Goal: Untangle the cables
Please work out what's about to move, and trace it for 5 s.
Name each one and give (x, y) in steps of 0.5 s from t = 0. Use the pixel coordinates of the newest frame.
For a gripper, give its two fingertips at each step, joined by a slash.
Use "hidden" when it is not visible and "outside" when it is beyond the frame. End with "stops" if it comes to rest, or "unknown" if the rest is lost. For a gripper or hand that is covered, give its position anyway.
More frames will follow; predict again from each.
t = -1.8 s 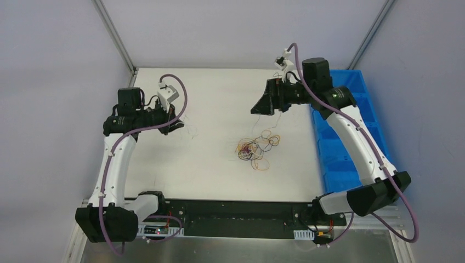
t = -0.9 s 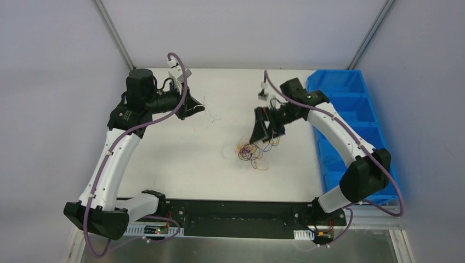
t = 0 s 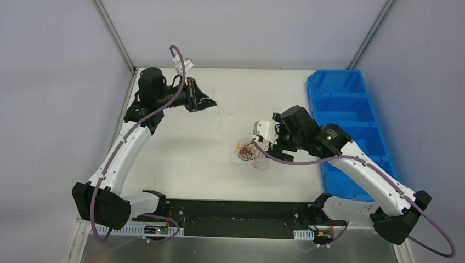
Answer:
thin white cable: (217, 110) (227, 128) (236, 144) (237, 147) (239, 151) (236, 159) (232, 168) (229, 174) (223, 165) (210, 150) (204, 143)
thin white cable: (244, 151) (253, 144) (260, 139) (258, 141) (257, 144) (268, 136) (280, 129) (288, 127) (275, 131) (250, 99) (240, 82)
robot's left gripper: (217, 102)/(217, 102) (263, 140)/(263, 140) (233, 137)/(233, 137) (196, 124)/(209, 131) (250, 128)/(254, 143) (255, 142)/(256, 143) (237, 146)/(237, 146) (225, 160)/(225, 160) (236, 122)/(237, 122) (241, 56)/(242, 56) (246, 46)/(247, 46)
robot's right gripper: (278, 152)/(283, 128) (262, 147)/(266, 123) (267, 129)/(283, 109) (264, 156)/(271, 139) (259, 171)/(258, 154) (260, 170)/(261, 151) (277, 137)/(290, 122) (299, 86)/(320, 79) (286, 105)/(302, 99) (264, 122)/(275, 106) (231, 123)/(240, 104)

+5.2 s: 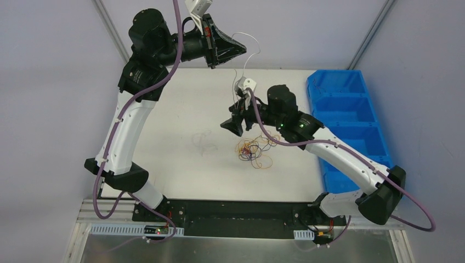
thin white cable: (204, 143) (204, 143) (204, 143) (204, 143) (204, 143) (204, 143) (204, 143) (204, 143) (204, 143) (204, 143) (211, 131)
thin white cable: (241, 80) (234, 69) (253, 113) (251, 96) (263, 75) (306, 77) (340, 97) (343, 108) (328, 115) stops
thin yellow cable: (254, 150) (243, 130) (238, 151) (234, 152) (231, 153) (229, 155) stops
thin yellow cable: (257, 147) (254, 134) (247, 150) (239, 150) (236, 151) (236, 154) stops
thin dark blue cable: (257, 149) (253, 145) (247, 158) (246, 154) (245, 150) (241, 153) stops
thin dark blue cable: (251, 152) (244, 140) (247, 154) (244, 150) (241, 146) (237, 153) stops
thin red cable: (248, 150) (241, 131) (249, 151) (243, 143) (238, 137) (232, 154) stops
robot's left gripper: (246, 46)/(247, 47) (216, 47)/(219, 48) (201, 89)/(216, 93) (229, 116)/(237, 133) (234, 149)/(239, 156) (236, 127)/(245, 144) (226, 115)/(237, 135) (193, 111)/(211, 121) (183, 119)/(202, 127) (179, 139)/(195, 138) (206, 142)/(208, 141)
robot's right gripper: (221, 123)/(229, 110) (219, 69)/(219, 69) (232, 98)/(232, 98) (231, 81)/(231, 81) (257, 29)/(257, 29) (297, 44)/(297, 44) (338, 66)/(338, 66) (338, 88)/(338, 88) (335, 103)/(348, 104) (304, 102)/(320, 99) (286, 110)/(302, 109)

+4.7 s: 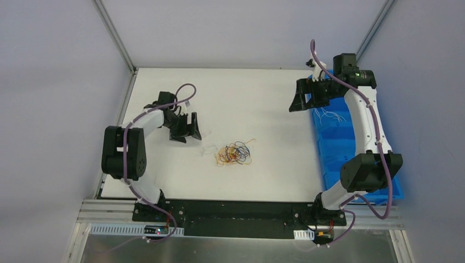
thin white cable: (204, 143) (217, 120) (233, 99) (257, 85) (312, 93) (338, 109) (335, 116) stops
thin yellow cable: (228, 155) (228, 155) (228, 155) (228, 155) (228, 155) (228, 155) (228, 155) (228, 154) (228, 153) (185, 84) (160, 25)
thin dark blue cable: (240, 153) (240, 153) (240, 153) (240, 153) (240, 153) (240, 153) (241, 152) (243, 152) (244, 152) (250, 152) (253, 152)
thin dark blue cable: (235, 153) (235, 153) (235, 153) (235, 153) (235, 153) (235, 153) (236, 153) (237, 153) (238, 153) (243, 152) (246, 152)
thin red cable: (232, 155) (232, 155) (232, 155) (232, 155) (232, 155) (232, 155) (233, 156) (234, 156) (234, 156) (239, 155) (243, 156)
robot's left gripper: (187, 140)/(201, 138) (211, 134)/(211, 134) (229, 82)/(229, 82) (243, 85)/(243, 85) (232, 88)/(243, 89) (215, 109)/(230, 113) (213, 133)/(224, 135) (216, 152)/(223, 151) (221, 152)/(221, 152) (189, 72)/(189, 72) outside
robot's right gripper: (290, 110)/(306, 107) (277, 111)/(292, 108) (241, 101)/(253, 93) (242, 95)/(242, 95) (316, 92)/(316, 92) (338, 113)/(350, 108) (278, 129)/(288, 122) (245, 149)/(254, 146) (248, 152)/(249, 152) (262, 157)/(262, 157) (263, 159)/(268, 156)

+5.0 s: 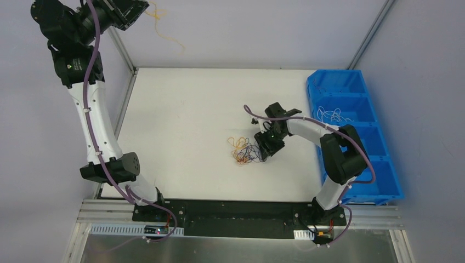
thin yellow cable: (161, 23) (225, 95) (255, 120) (288, 125) (339, 128) (370, 122) (351, 148) stops
thin yellow cable: (238, 149) (238, 149) (238, 149) (238, 149) (238, 149) (238, 149) (238, 149) (238, 149) (238, 145) (236, 134) (207, 84)
thin dark blue cable: (246, 152) (246, 150) (246, 150) (246, 150) (246, 150) (246, 150) (246, 150) (246, 150) (245, 150) (245, 149) (240, 138)
thin red cable: (243, 156) (244, 155) (244, 155) (244, 155) (244, 155) (244, 155) (244, 155) (244, 155) (244, 155) (244, 154) (239, 138)
robot's left gripper: outside (219, 61)/(219, 61) (252, 85)/(253, 86) (250, 75)/(255, 82) (230, 84)/(243, 90) (214, 89)/(229, 94) (207, 106)/(222, 111) (219, 136)/(226, 137) (233, 148)/(238, 146) (235, 138)/(236, 138) (189, 58)/(190, 58)
robot's right gripper: (263, 159)/(269, 155) (256, 106)/(268, 95) (247, 108)/(257, 95) (284, 98)/(284, 98) (350, 103)/(350, 103) (382, 103)/(382, 103) (352, 137)/(363, 131) (302, 141)/(311, 134) (258, 140)/(268, 138) (257, 145)/(257, 145) (267, 150)/(267, 150)

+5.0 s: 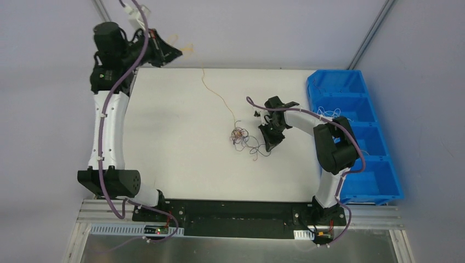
thin yellow cable: (204, 78) (195, 58) (182, 59) (169, 69) (157, 81) (149, 79) (194, 83) (223, 112) (232, 121) (245, 109) (236, 114)
thin dark blue cable: (254, 147) (253, 146) (254, 148) (262, 160) (271, 173) (284, 177) (271, 134) (343, 149) (374, 170) (358, 178) (349, 179)
thin dark blue cable: (240, 137) (234, 132) (226, 127) (222, 129) (220, 133) (193, 115) (197, 119) (198, 119) (198, 119) (198, 119) (214, 129)
thin red cable: (239, 137) (233, 132) (225, 128) (225, 133) (227, 139) (196, 111) (202, 117) (204, 118) (204, 118) (205, 119) (218, 131)
robot's left gripper: (183, 51)/(183, 51) (160, 5)/(161, 6) outside outside outside (114, 28)/(115, 28) (188, 64)/(189, 64) (235, 114)/(235, 115) (237, 116)/(238, 116) (243, 108)/(243, 108) (244, 53)/(245, 54)
robot's right gripper: (268, 150)/(268, 150) (271, 155)/(271, 155) (277, 164)/(277, 164) (287, 173)/(287, 173) (301, 183)/(301, 183) (297, 169)/(297, 169) (287, 118)/(287, 118) (351, 122)/(351, 122) (401, 160)/(401, 160) (364, 164)/(382, 161) (322, 133)/(336, 129)

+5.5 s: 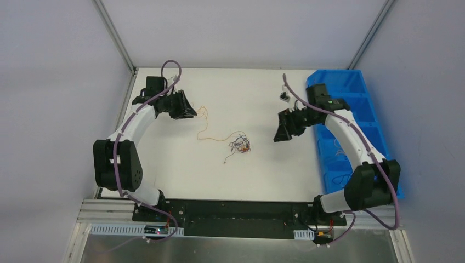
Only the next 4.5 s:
thin yellow cable: (213, 129) (214, 130) (214, 131) (216, 132) (220, 136) (222, 137) stops
thin dark blue cable: (240, 144) (240, 143) (240, 142) (243, 140) (249, 141) (251, 141) (255, 141) (257, 143) stops
thin red cable: (238, 150) (239, 149) (239, 149) (242, 148) (249, 148) (251, 149) (255, 148) (258, 150) stops
robot's left gripper: (193, 115)/(196, 113) (216, 143)/(223, 144) (229, 155)/(238, 156) (226, 148)/(227, 148) (180, 93)/(187, 94) (233, 151)/(240, 155) (244, 156)/(244, 156) (207, 85)/(212, 88) (242, 151)/(247, 157) (252, 160)/(253, 161)
robot's right gripper: (274, 140)/(282, 135) (258, 140)/(263, 140) (245, 147)/(251, 147) (252, 145)/(252, 145) (268, 149)/(268, 149) (258, 146)/(258, 146) (259, 146)/(259, 146) (270, 148)/(270, 148) (265, 148)/(265, 148) (265, 150)/(265, 150)

